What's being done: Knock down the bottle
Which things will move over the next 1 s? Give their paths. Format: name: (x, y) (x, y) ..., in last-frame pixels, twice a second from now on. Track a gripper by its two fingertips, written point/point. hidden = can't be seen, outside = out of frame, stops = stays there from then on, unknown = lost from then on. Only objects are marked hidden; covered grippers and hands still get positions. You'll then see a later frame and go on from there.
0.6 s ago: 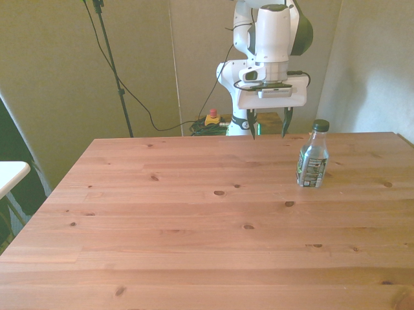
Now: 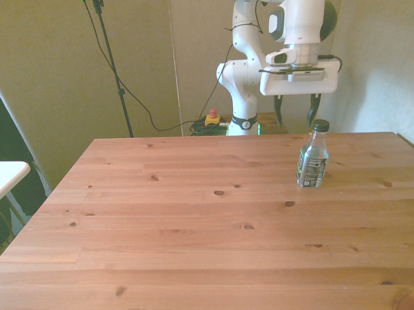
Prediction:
robot gripper: (281, 128)/(309, 127) (305, 116)/(322, 116) (312, 124)/(314, 125)

